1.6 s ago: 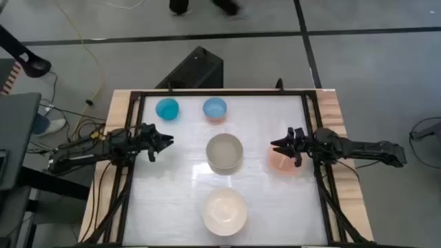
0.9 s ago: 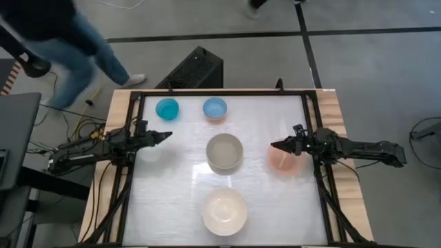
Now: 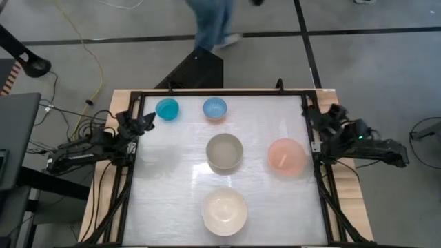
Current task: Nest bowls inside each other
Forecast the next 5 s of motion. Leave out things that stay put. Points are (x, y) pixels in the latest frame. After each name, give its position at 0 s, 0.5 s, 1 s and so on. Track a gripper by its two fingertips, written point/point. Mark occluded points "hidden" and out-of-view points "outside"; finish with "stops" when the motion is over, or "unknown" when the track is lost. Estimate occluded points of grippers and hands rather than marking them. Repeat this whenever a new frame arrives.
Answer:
pink bowl: (287, 157) (286, 157) (286, 157) (281, 157) (271, 158) (252, 163) (233, 180) (220, 203) (219, 205) (220, 200) (220, 196)
cream bowl: (225, 211) (225, 211) (225, 211) (225, 211) (225, 211) (225, 211) (225, 211) (224, 211) (220, 206) (220, 201) (220, 197)
robot's left gripper: (155, 113)/(152, 114) (171, 113)/(169, 116) (177, 115)/(175, 118) (177, 114)/(175, 117) (177, 114)/(175, 117) (177, 114)/(175, 117) (180, 116)/(178, 119) (184, 123)/(183, 125) (190, 145)/(190, 148) (206, 154)/(206, 159) (205, 156)/(204, 161)
robot's right gripper: (305, 110)/(301, 107) (272, 144)/(270, 139) (286, 174)/(285, 168) (281, 178)/(282, 172) (278, 176)/(279, 172) (250, 174)/(250, 174) (240, 196)/(240, 196) (225, 226)/(225, 226) (222, 224)/(222, 224) (220, 223)/(220, 214) (221, 214)/(222, 203)

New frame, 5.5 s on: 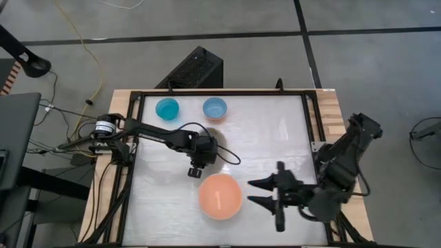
pink bowl: (220, 196) (220, 196) (220, 196) (221, 193) (224, 186) (223, 182) stops
grey bowl: (209, 146) (204, 152) (217, 175) (221, 190) (224, 184) (223, 180) stops
cream bowl: (220, 197) (220, 197) (220, 197) (221, 193) (224, 186) (223, 182) stops
light blue patterned bowl: (215, 109) (215, 109) (215, 109) (215, 109) (215, 109) (215, 109) (215, 109) (215, 109) (215, 109) (215, 120) (215, 139)
robot's left gripper: (207, 161)/(206, 165) (215, 162)/(215, 162) (208, 188)/(208, 188) (214, 209)/(214, 209) (216, 198)/(216, 200) (222, 194)/(222, 203) (213, 150)/(215, 161) (185, 117)/(189, 125) (183, 116)/(187, 124) (180, 112)/(186, 120) (158, 100)/(164, 106)
robot's right gripper: (247, 197)/(249, 186) (259, 182)/(263, 171) (269, 157)/(275, 150) (268, 143)/(276, 137) (250, 137)/(255, 130) (234, 130)/(238, 124) (228, 122)/(229, 116) (217, 125)/(217, 119) (214, 120)/(215, 114) (218, 121)/(218, 121) (212, 130)/(212, 130)

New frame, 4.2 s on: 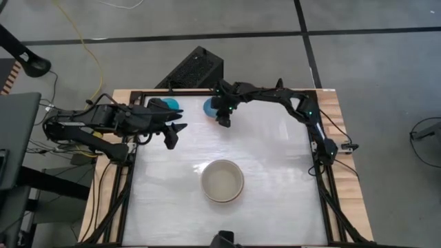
light blue patterned bowl: (215, 109) (215, 128) (214, 146) (215, 164) (217, 176) (218, 180) stops
teal bowl: (167, 109) (167, 109) (167, 109) (167, 109) (167, 109) (167, 109) (167, 110) (177, 119) (191, 134) (203, 152) (214, 170)
robot's left gripper: (182, 115)/(187, 123) (175, 106)/(180, 113) (155, 107)/(161, 113) (162, 115)/(168, 120) (164, 111)/(169, 116) (168, 116)/(172, 121) (169, 115)/(173, 120) (179, 129)/(179, 129) (195, 142)/(195, 142) (204, 177)/(204, 177) (217, 193)/(217, 193)
robot's right gripper: (217, 120)/(217, 115) (215, 124)/(215, 124) (213, 142)/(213, 142) (217, 183)/(217, 183) (216, 198)/(216, 198) (211, 199)/(212, 190) (221, 189)/(224, 176) (251, 181)/(254, 169) (260, 165)/(266, 155) (264, 161)/(270, 152) (264, 164)/(270, 155)

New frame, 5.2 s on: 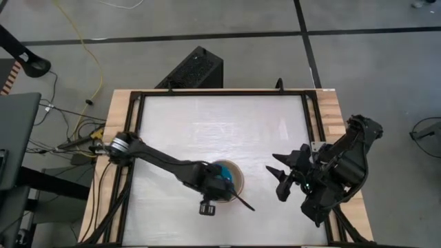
robot's left gripper: (217, 194)/(217, 194) (226, 193)/(226, 196) (228, 170)/(229, 183) (201, 128)/(203, 141) (171, 124)/(174, 135) (168, 130)/(171, 137) (167, 129)/(170, 136) (167, 131)/(170, 138) (157, 126)/(159, 133) (155, 125)/(159, 133) (167, 135)/(169, 141)
robot's right gripper: (266, 167)/(272, 157) (272, 170)/(278, 160) (268, 174)/(274, 166) (261, 181)/(265, 175) (243, 176)/(244, 171) (238, 171)/(238, 170) (234, 175)/(234, 175) (245, 160)/(245, 158) (268, 141)/(268, 139) (284, 133)/(284, 131) (277, 139)/(277, 138)

